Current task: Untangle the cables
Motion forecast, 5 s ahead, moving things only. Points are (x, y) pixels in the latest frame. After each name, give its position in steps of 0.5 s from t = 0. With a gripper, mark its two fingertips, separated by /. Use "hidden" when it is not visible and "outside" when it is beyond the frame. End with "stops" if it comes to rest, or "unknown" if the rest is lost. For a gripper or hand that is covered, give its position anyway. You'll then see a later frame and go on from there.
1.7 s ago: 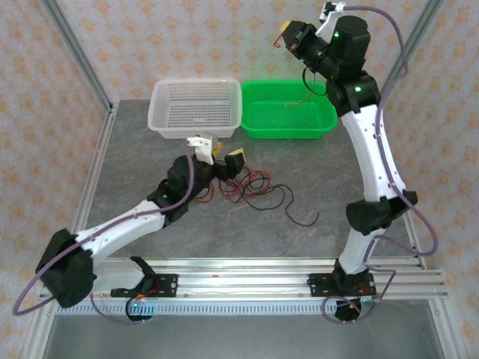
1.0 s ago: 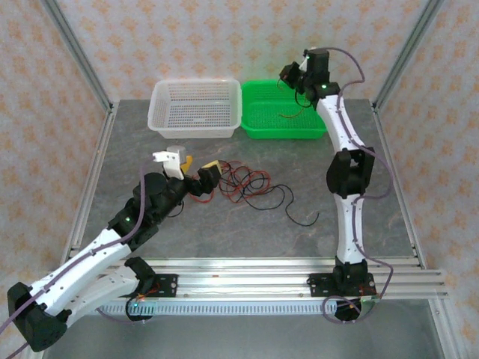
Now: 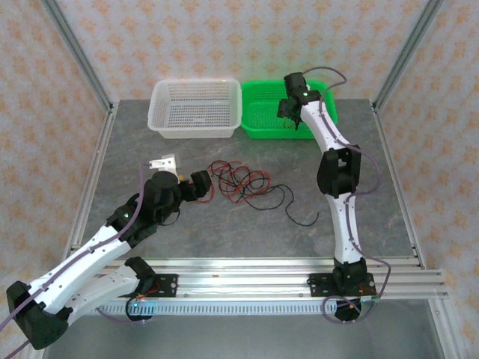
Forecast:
black cable: (263, 191) (263, 191) (263, 191) (263, 191) (263, 191) (262, 188) (264, 171) (267, 151) (256, 114) (221, 94) (194, 90)
robot's left gripper: (182, 177)/(205, 172) (210, 196)/(229, 194) (252, 195)/(266, 194) (274, 191)/(288, 193) (276, 191)/(283, 193) (278, 189)/(278, 189) (283, 143)/(283, 143) (285, 125)/(285, 125) (271, 94)/(271, 94) (211, 54)/(211, 54) (192, 54)/(192, 54)
robot's right gripper: (285, 113)/(303, 116) (300, 119)/(324, 123) (308, 162)/(329, 168) (315, 167)/(332, 175) (315, 169)/(332, 178) (309, 171)/(323, 180) (295, 177)/(305, 186) (266, 176)/(273, 184) (251, 177)/(259, 185) (264, 170)/(274, 176) (274, 174)/(284, 180)

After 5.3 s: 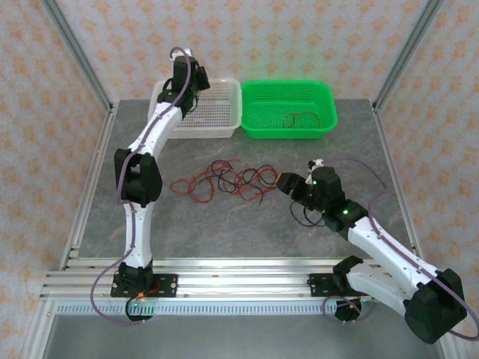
black cable: (189, 97) (187, 112) (190, 117) stops
black cable: (290, 204) (290, 204) (290, 204) (290, 204) (290, 204) (290, 204) (286, 200) (267, 181) (240, 170) (237, 168) (234, 166)
robot's left gripper: (196, 73)/(196, 73) (195, 110)/(205, 105) (186, 116)/(199, 111) (187, 105)/(201, 100) (182, 129)/(197, 124) (178, 130)/(193, 124) (175, 135)/(190, 130) (208, 158)/(222, 156) (222, 163)/(236, 167) (219, 168)/(232, 173) (229, 163)/(230, 163)
robot's right gripper: (279, 179)/(290, 185) (281, 183)/(293, 189) (282, 185)/(294, 192) (287, 187)/(302, 193) (291, 201)/(305, 206) (289, 209)/(298, 211) (286, 202)/(286, 202) (264, 187)/(264, 187) (253, 184)/(253, 184) stops

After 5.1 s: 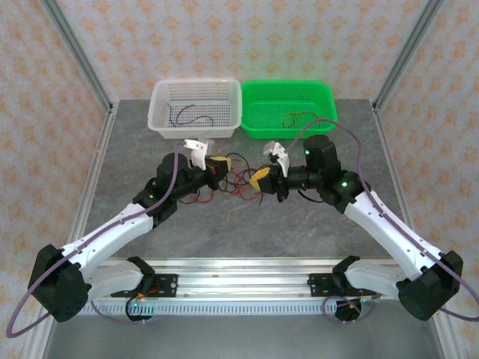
black cable: (234, 165) (216, 125) (199, 85) (194, 95) (199, 108) (206, 110) (213, 112) (217, 114) stops
red cable: (244, 179) (244, 179) (244, 179) (244, 179) (244, 179) (244, 179) (244, 179) (244, 178) (244, 177) (244, 173) (246, 159)
robot's left gripper: (230, 160)/(230, 160) (215, 117)/(215, 117) (190, 77)/(190, 77) (187, 87)/(187, 87) (189, 101)/(195, 99) (188, 104)/(200, 99) (180, 108)/(193, 102) (178, 135)/(191, 129) (178, 144)/(191, 139) (180, 150)/(194, 145) (218, 167)/(231, 167)
robot's right gripper: (252, 181)/(252, 181) (251, 188)/(263, 174) (258, 196)/(272, 185) (258, 194)/(273, 185) (260, 191)/(277, 186) (270, 185)/(287, 188) (256, 191)/(270, 198) (248, 189)/(258, 201) (254, 193)/(257, 198) (253, 177)/(253, 177) (252, 153)/(252, 153)

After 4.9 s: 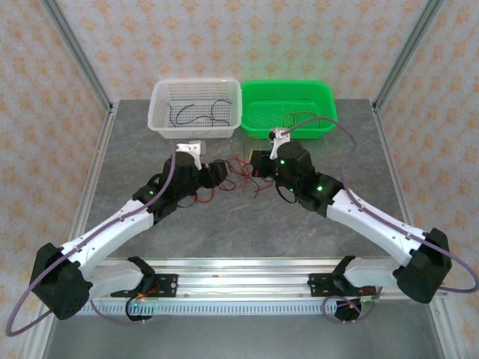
red cable: (245, 161) (247, 154) (253, 146) (282, 99) (298, 77) (294, 93) (290, 106) (291, 115) stops
black cable: (239, 177) (243, 179) (243, 180) (245, 184) stops
robot's left gripper: (211, 166)/(224, 165) (232, 170)/(246, 172) (243, 167)/(253, 169) (229, 187)/(239, 188) (223, 177)/(240, 178) (208, 171)/(225, 172) (196, 180)/(213, 178) (186, 183)/(203, 178) (175, 189)/(192, 181) (171, 196)/(185, 188) (165, 196)/(179, 187)
robot's right gripper: (253, 152)/(253, 152) (255, 148)/(255, 148) (263, 136)/(263, 136) (304, 84)/(304, 84) (309, 55)/(309, 55) (297, 74)/(297, 74) (291, 94)/(291, 94) (292, 119)/(297, 119) (294, 114)/(310, 115) (295, 123)/(312, 125) (288, 149)/(304, 151)

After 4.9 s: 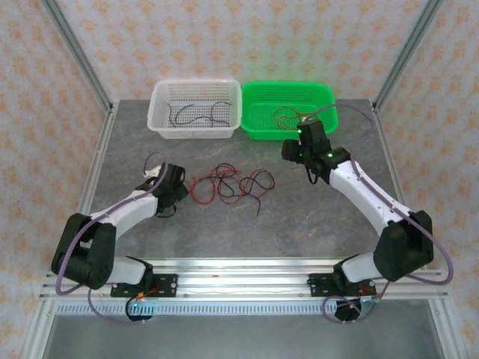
red cable: (201, 184) (201, 184) (201, 182) (201, 171) (204, 160) (204, 160) (204, 160) (204, 160) (207, 182) (210, 204) (213, 213)
red cable: (242, 185) (242, 185) (242, 185) (242, 184) (241, 183) (241, 183) (241, 184) (242, 185) (250, 188) (259, 191) (264, 191)
black cable: (245, 186) (245, 186) (244, 186) (237, 185) (237, 186) (237, 186) (238, 186) (239, 186) (249, 192) (259, 197) (264, 199)
robot's left gripper: (165, 197)/(179, 189) (166, 195)/(176, 189) (172, 178)/(172, 178) (171, 156)/(171, 156) (185, 144)/(185, 144) (184, 146)/(184, 146) (183, 145)/(183, 145) (183, 140)/(183, 140) (181, 109)/(181, 109) (162, 65)/(162, 65) (174, 135)/(184, 132)
robot's right gripper: (288, 148)/(305, 149) (289, 161)/(306, 163) (277, 173)/(291, 176) (248, 178)/(261, 180) (215, 174)/(225, 177) (211, 156)/(217, 166) (198, 151)/(202, 163) (197, 160)/(197, 160) (213, 169)/(213, 169) (232, 176)/(232, 176) (238, 173)/(238, 173)

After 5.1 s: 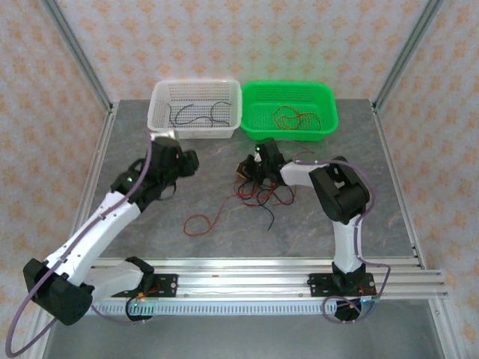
red cable: (214, 212) (213, 211) (213, 211) (216, 192) (213, 165) (208, 137) (205, 108) (217, 83) (254, 78) (272, 95) (277, 112)
red cable: (264, 191) (264, 189) (265, 188) (257, 185) (260, 184) (264, 185) (269, 188) (273, 204) (272, 208) stops
robot's left gripper: (180, 158)/(193, 155) (213, 189)/(228, 192) (221, 195)/(225, 197) (213, 180)/(213, 180) (181, 164)/(181, 164) (183, 129)/(183, 129) (193, 81)/(193, 81) (203, 61)/(203, 61) (246, 56)/(246, 56) (265, 80)/(265, 80) (264, 96)/(274, 97)
robot's right gripper: (237, 171)/(237, 171) (235, 166)/(235, 166) (234, 161)/(235, 161) (254, 147)/(254, 147) (282, 152)/(282, 152) (296, 168)/(296, 168) (306, 184)/(306, 184) (310, 189)/(314, 193) (305, 179)/(320, 191) (308, 181)/(322, 193) (307, 183)/(321, 195)

